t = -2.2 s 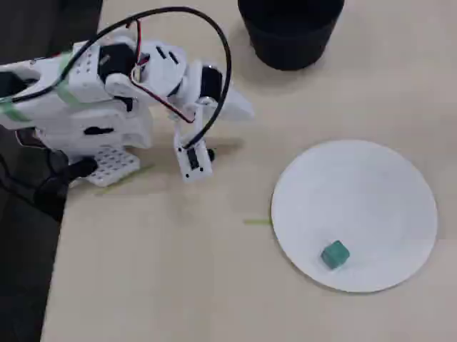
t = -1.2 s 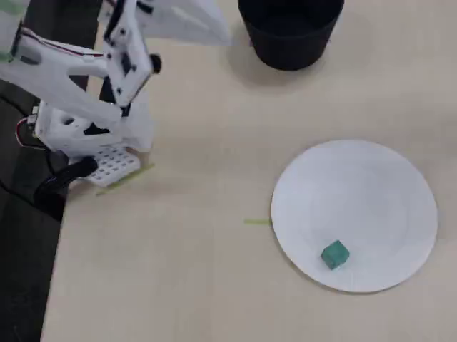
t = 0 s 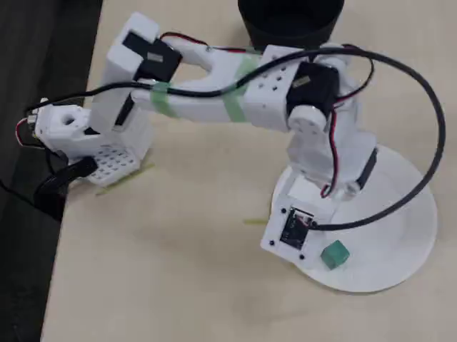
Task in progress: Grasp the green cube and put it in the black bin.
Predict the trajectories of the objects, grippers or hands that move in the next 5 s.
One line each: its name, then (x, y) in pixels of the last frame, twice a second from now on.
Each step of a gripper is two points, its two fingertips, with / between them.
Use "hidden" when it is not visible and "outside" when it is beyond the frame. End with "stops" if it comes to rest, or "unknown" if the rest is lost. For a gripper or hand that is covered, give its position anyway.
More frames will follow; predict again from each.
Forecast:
green cube: (335, 254) (335, 254) (335, 254) (334, 256) (352, 195) (375, 120) (389, 75) hidden hidden (295, 23) (297, 31)
white robot gripper: (330, 198)/(347, 199) (320, 221)/(351, 225) (321, 246)/(356, 256) (323, 252)/(349, 264) (343, 195)/(365, 199) (366, 123)/(387, 118) (381, 80)/(401, 68) outside outside outside (273, 36)/(273, 30)

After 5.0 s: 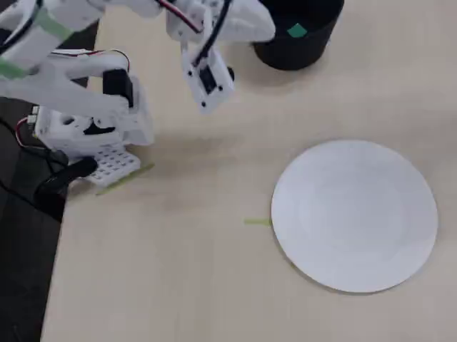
white robot gripper: (273, 36)/(273, 30) (254, 102)/(252, 95) (248, 119)/(246, 113) (244, 128)/(243, 123) (237, 134)/(237, 129) (220, 146)/(221, 142) (217, 145)/(218, 141) (233, 134)/(232, 129) (248, 123)/(246, 118) (257, 117)/(255, 111) (257, 117)/(255, 111)

